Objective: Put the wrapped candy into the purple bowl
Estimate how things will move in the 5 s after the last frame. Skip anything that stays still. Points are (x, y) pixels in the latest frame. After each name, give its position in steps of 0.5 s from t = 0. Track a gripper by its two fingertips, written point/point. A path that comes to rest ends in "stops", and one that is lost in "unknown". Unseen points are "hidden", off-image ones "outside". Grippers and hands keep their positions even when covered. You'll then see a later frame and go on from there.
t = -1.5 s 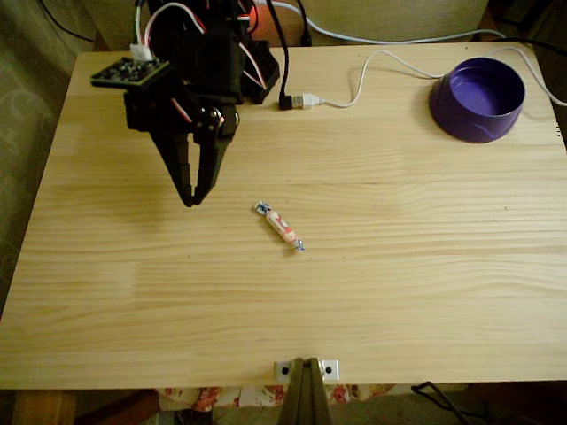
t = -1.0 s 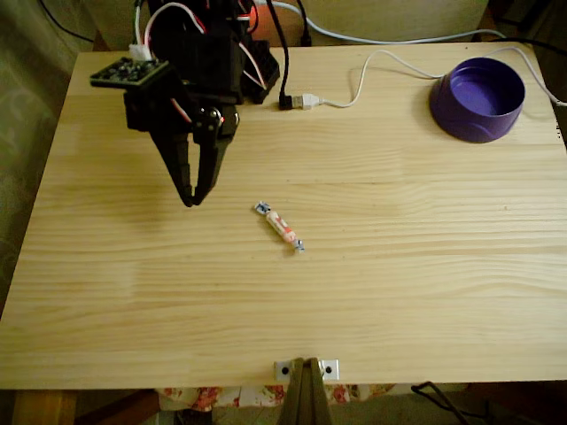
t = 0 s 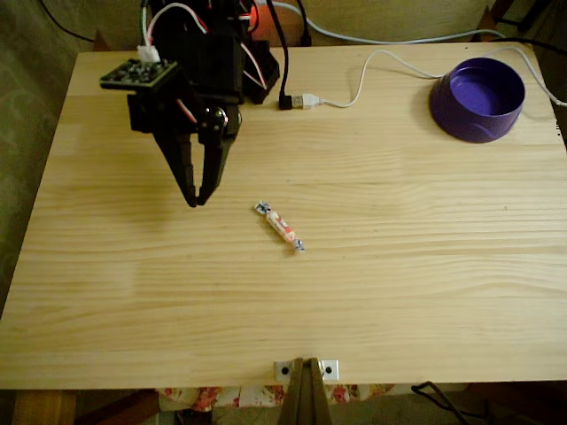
wrapped candy: (280, 228) (280, 228) (280, 228) (280, 228) (280, 228) (280, 228) (280, 228) (280, 228) (279, 226) (276, 217) (303, 199)
gripper: (198, 207)/(199, 207) (199, 203)/(201, 203) (186, 200)/(188, 200) (251, 201)/(253, 201) (269, 206)/(270, 205) (274, 222)/(298, 204) (269, 239)/(292, 220) (275, 235)/(298, 218) (274, 231)/(286, 222) (270, 222)/(278, 217) (287, 212)/(298, 206)

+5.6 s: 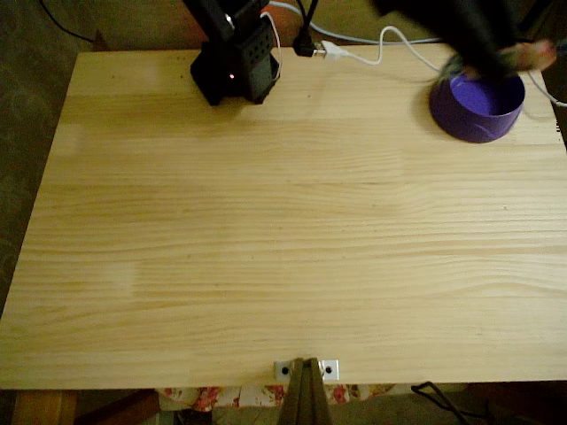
wrapped candy: (507, 60) (537, 37) (519, 50) (489, 83) (478, 95) stops
gripper: (505, 83)/(513, 70) (543, 53)/(543, 43) (516, 63)/(514, 54) (512, 63)/(509, 52) (508, 68)/(506, 60) (477, 123)/(477, 122) (289, 184)/(290, 183) (174, 197)/(176, 197) (197, 195)/(198, 195) stops

